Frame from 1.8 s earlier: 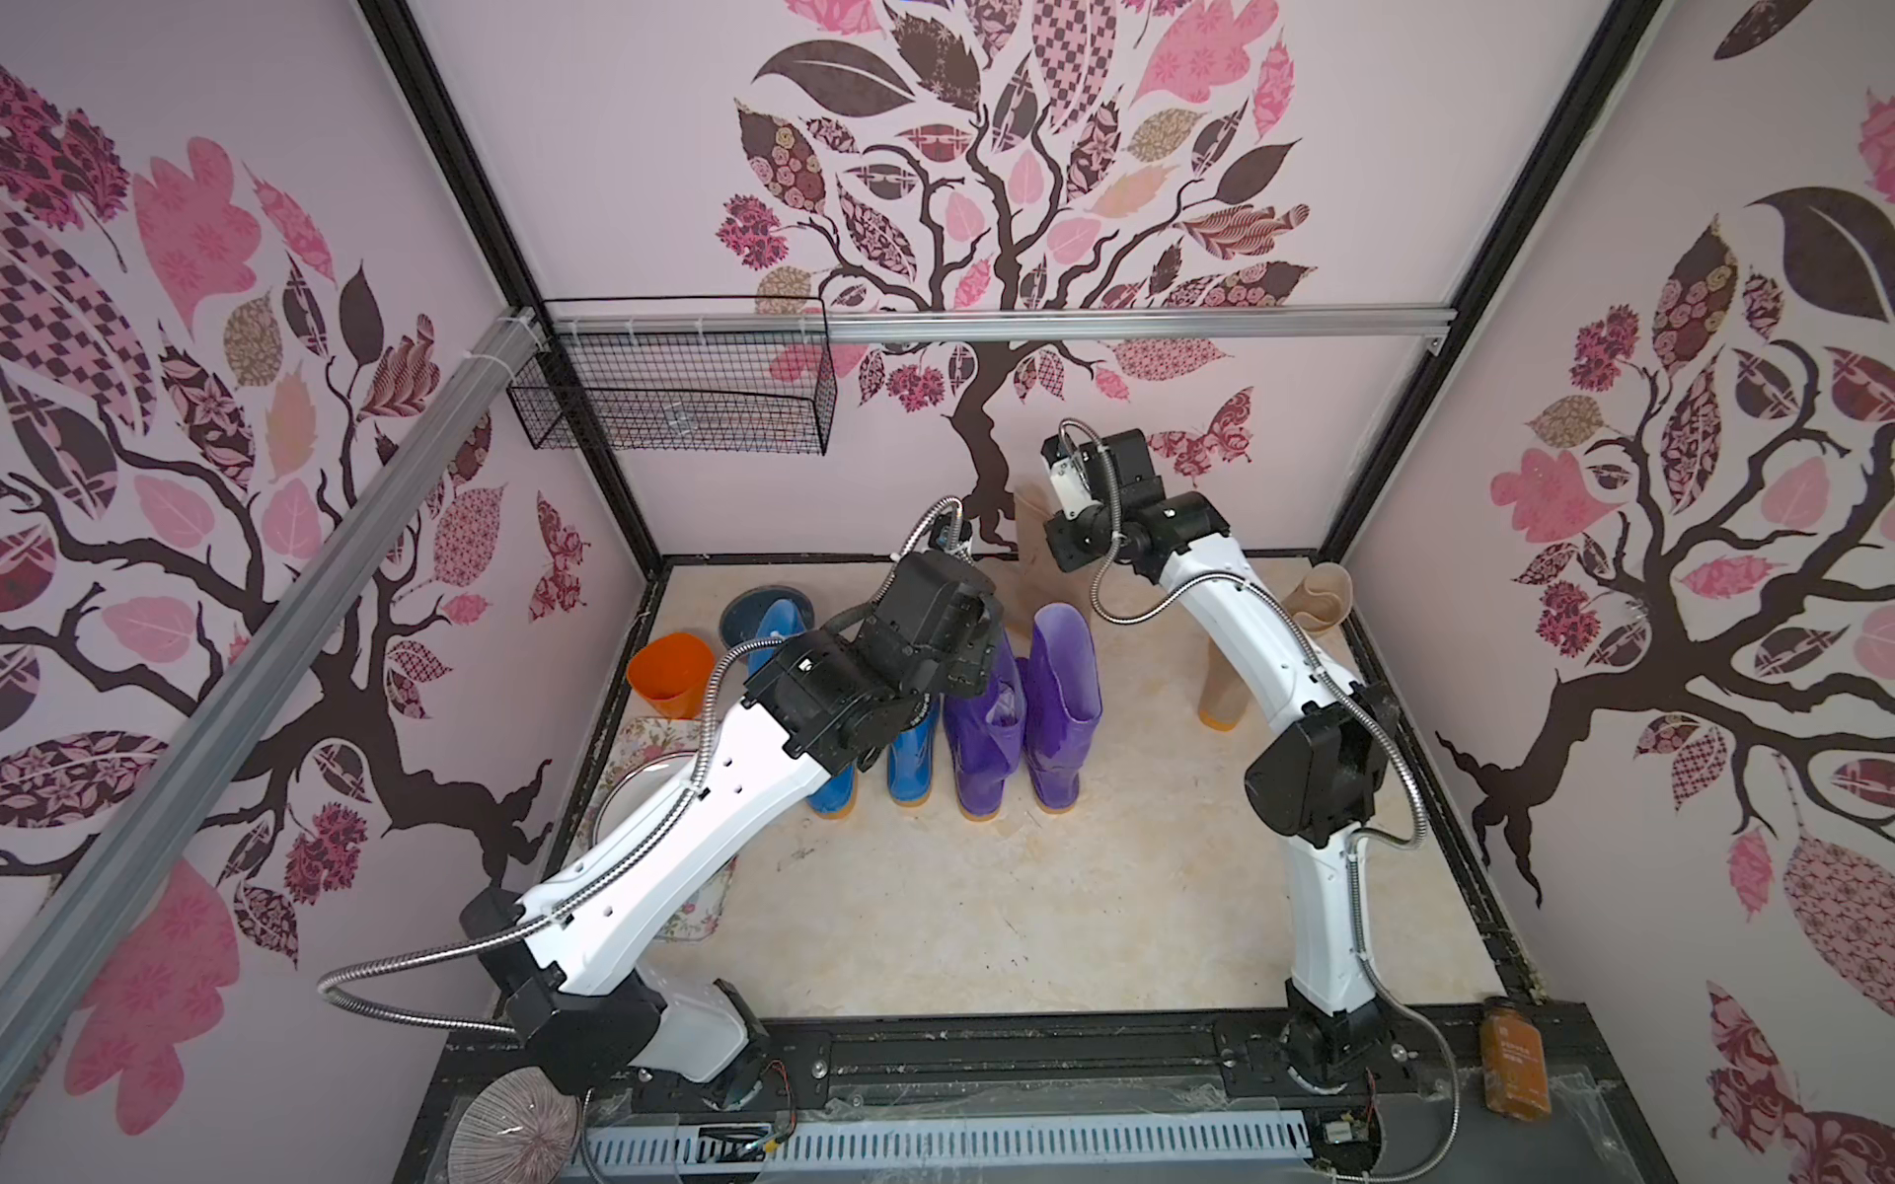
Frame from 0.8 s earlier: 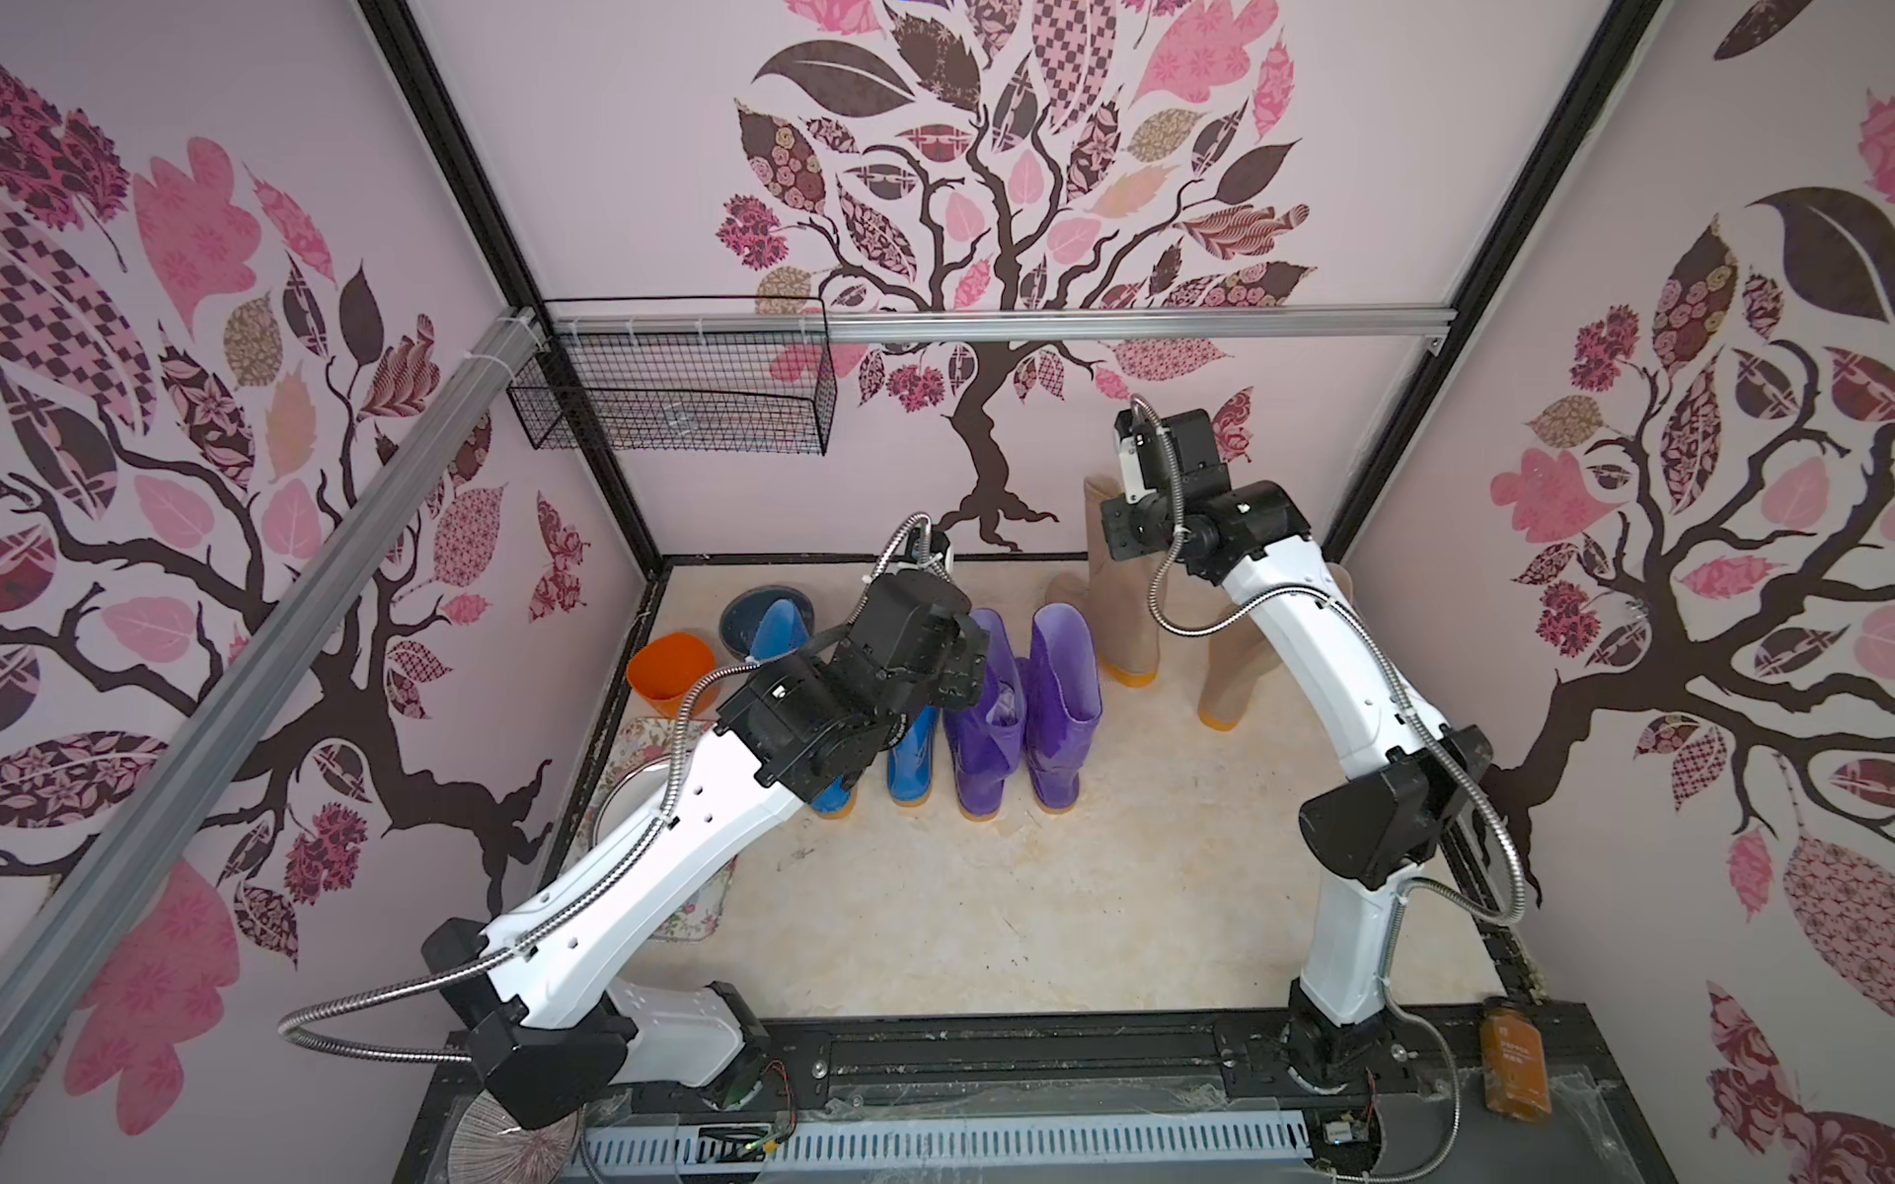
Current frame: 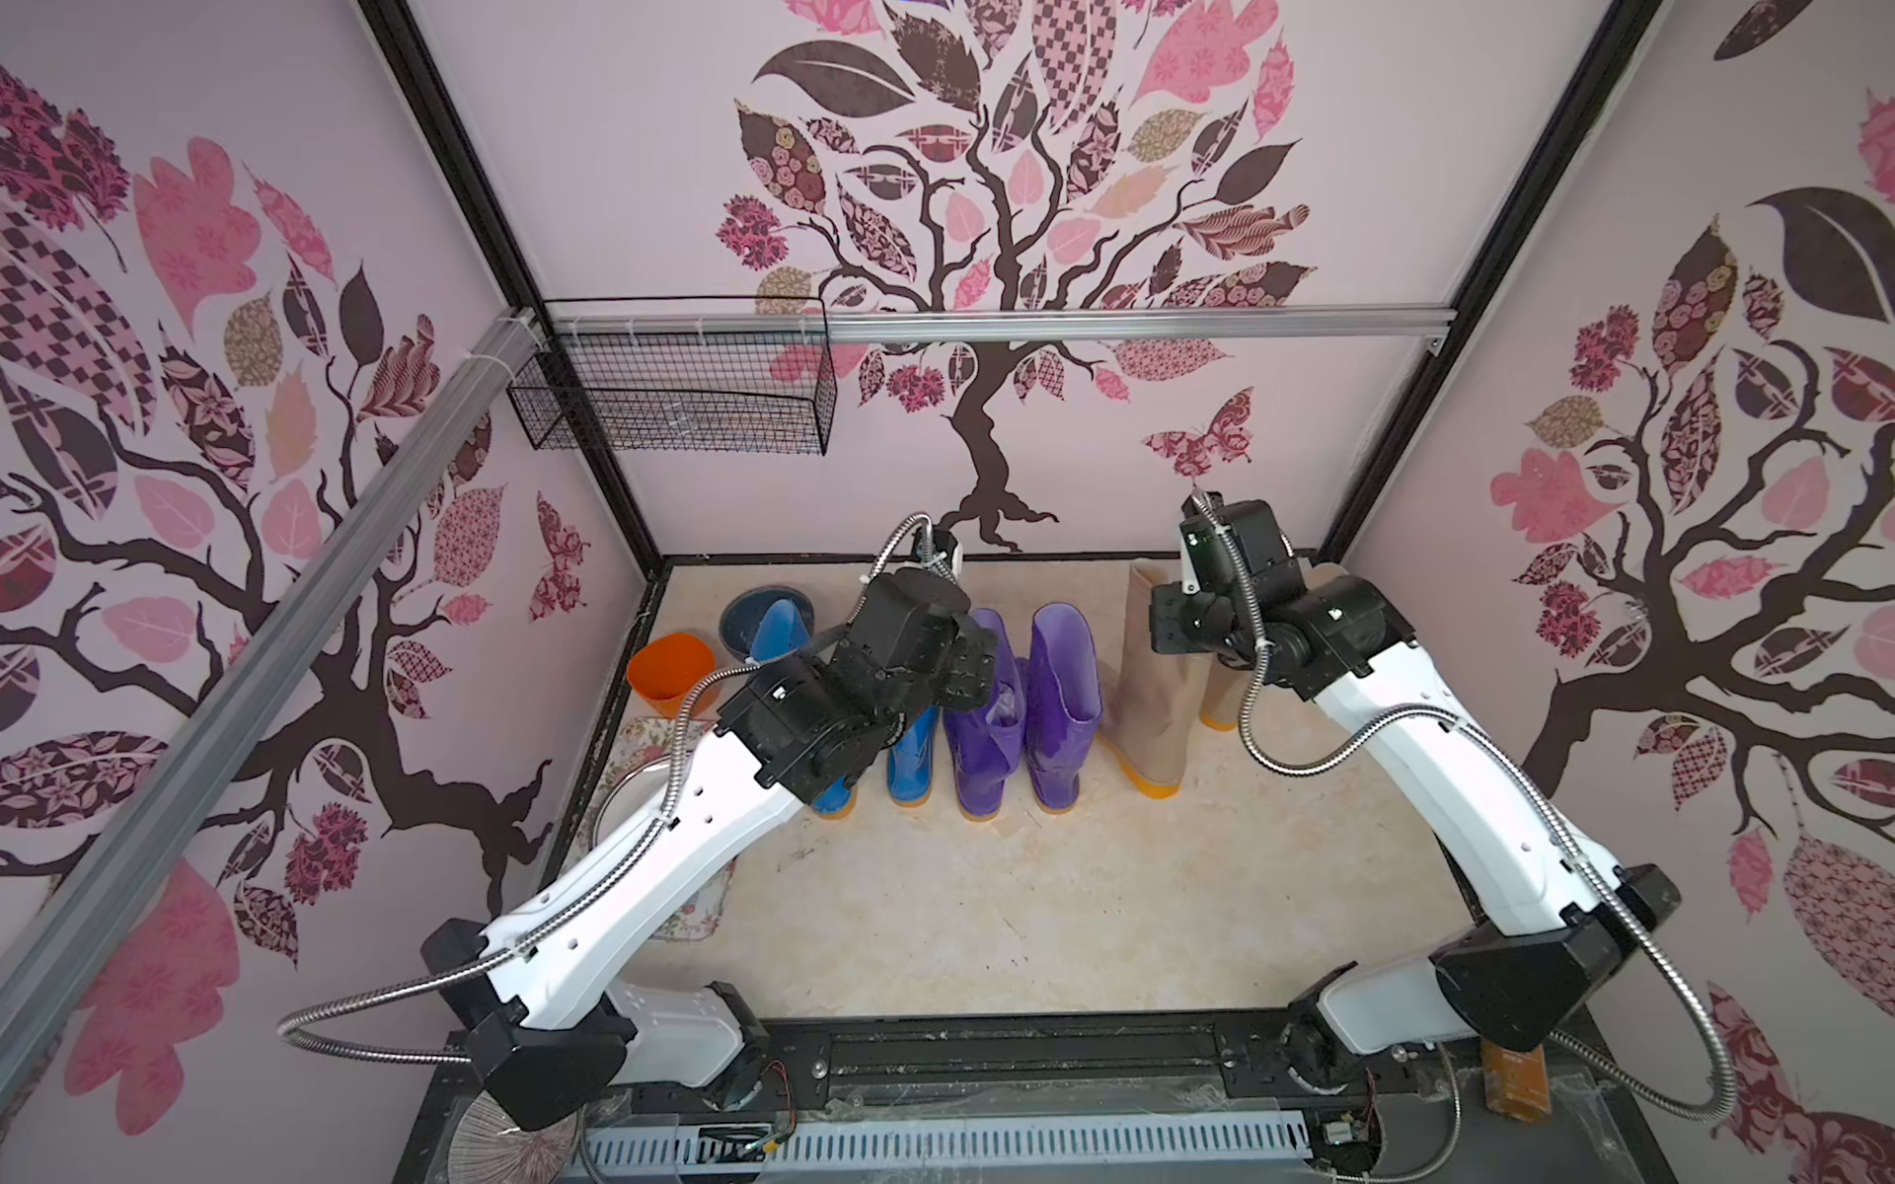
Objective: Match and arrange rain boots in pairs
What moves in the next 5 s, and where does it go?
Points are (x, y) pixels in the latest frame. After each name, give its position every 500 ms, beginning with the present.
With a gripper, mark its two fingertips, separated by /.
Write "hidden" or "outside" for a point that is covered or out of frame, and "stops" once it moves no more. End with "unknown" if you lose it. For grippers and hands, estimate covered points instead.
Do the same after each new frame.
beige rain boot: (1264, 642) (1264, 642) (1264, 642) (1264, 642) (1264, 642) (1264, 642) (1259, 639) (1252, 636) (1253, 665) (1232, 687) (1212, 695)
robot's right gripper: (1168, 602)/(1171, 602) (1181, 607)/(1183, 607) (1164, 630)/(1168, 631) (1144, 600)/(1215, 607) (1271, 545)/(1356, 566) (1298, 588)/(1374, 613) (1311, 596)/(1328, 601) (1306, 592)/(1309, 592) (1290, 604)/(1293, 604) (1260, 626)/(1264, 626) (1232, 632)/(1235, 633)

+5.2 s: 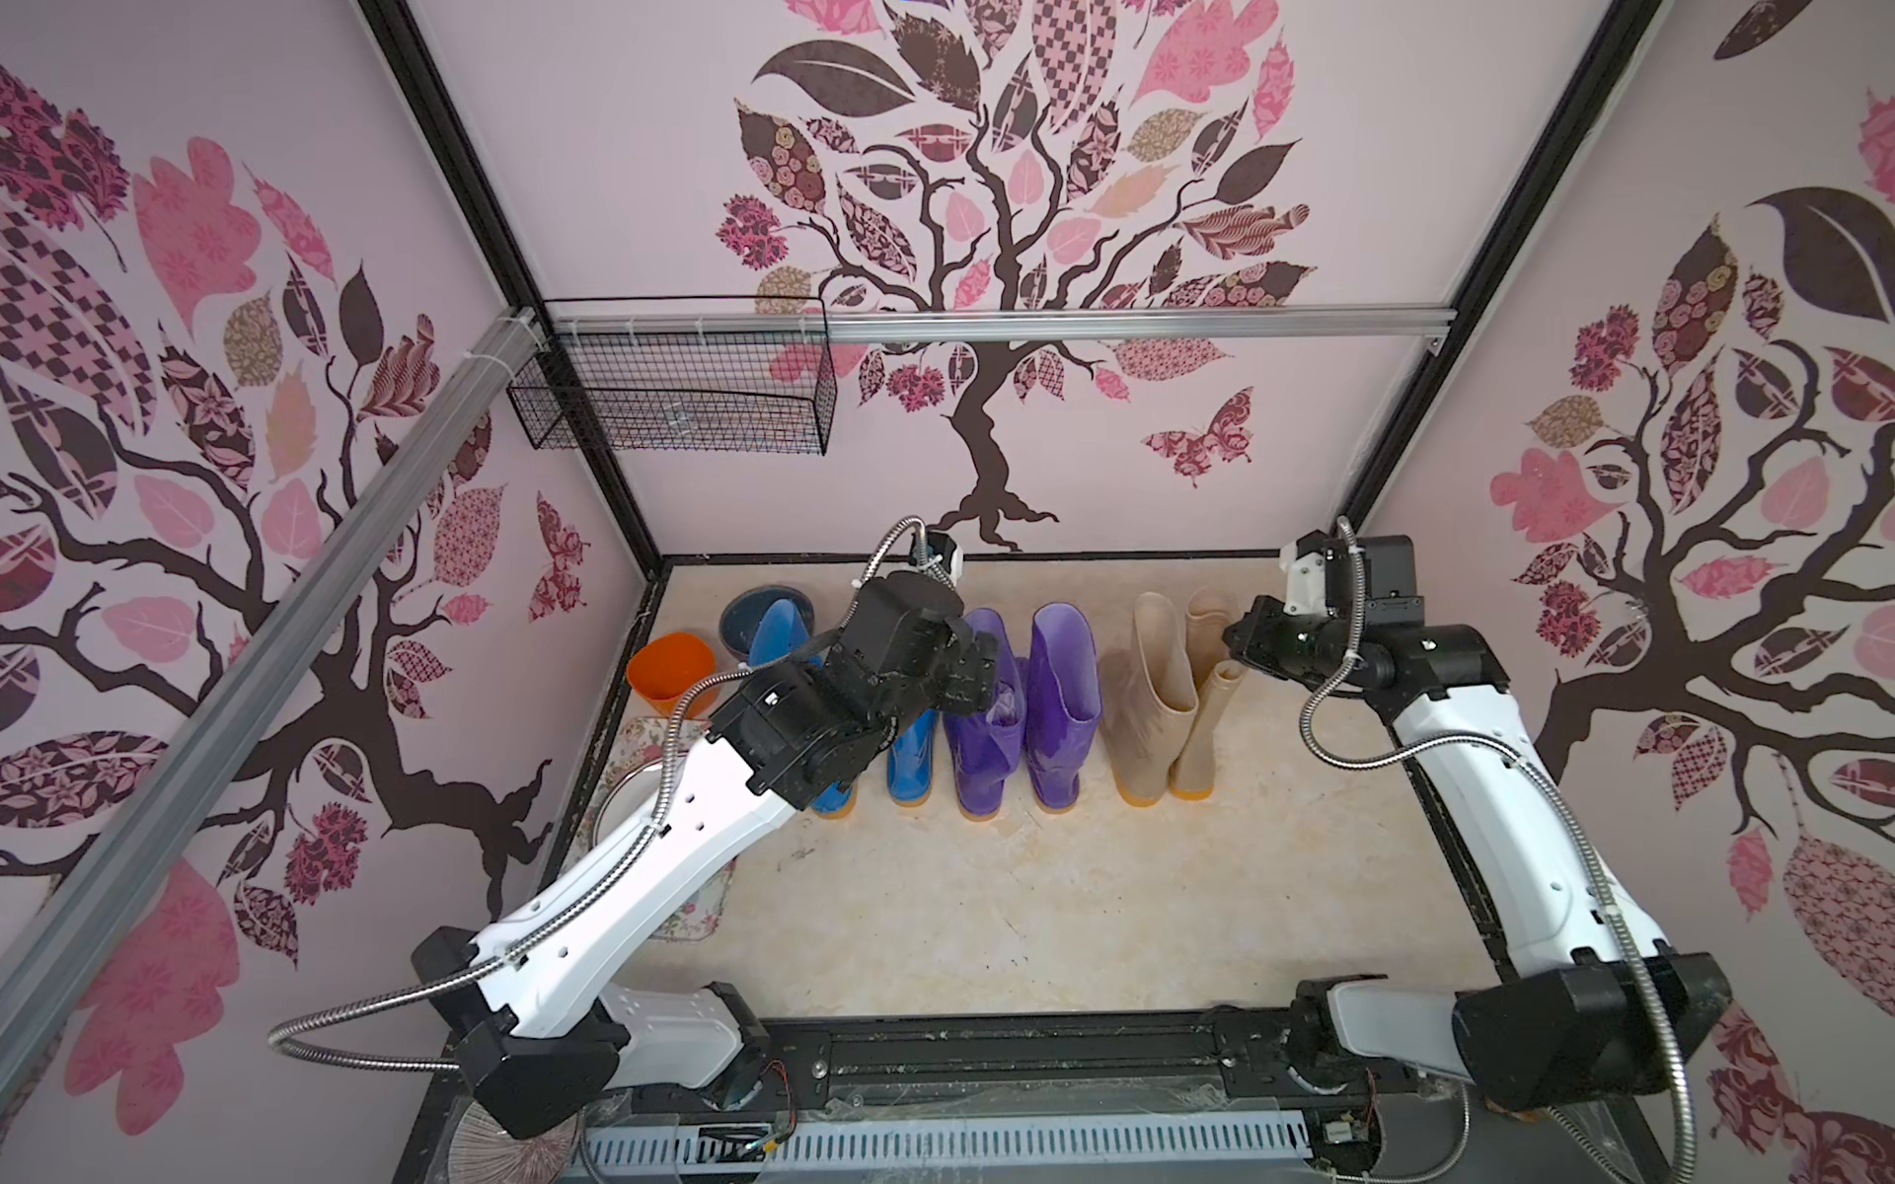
robot's left gripper: (929, 628)/(995, 641) (929, 628)/(995, 641) (920, 624)/(986, 639) (864, 610)/(933, 625) (809, 600)/(881, 609) (719, 591)/(793, 587) (569, 638)/(648, 611) (617, 746)/(686, 722) (686, 752)/(748, 737) (712, 721)/(772, 710) (712, 722)/(781, 709)
robot's right gripper: (1225, 629)/(1227, 630) (1222, 638)/(1226, 639) (1215, 634)/(1269, 645) (1218, 614)/(1296, 624) (1228, 603)/(1309, 613) (1267, 554)/(1352, 570) (1363, 616)/(1440, 658) (1329, 723)/(1397, 769) (1256, 713)/(1328, 735) (1219, 705)/(1288, 713) (1209, 698)/(1278, 700)

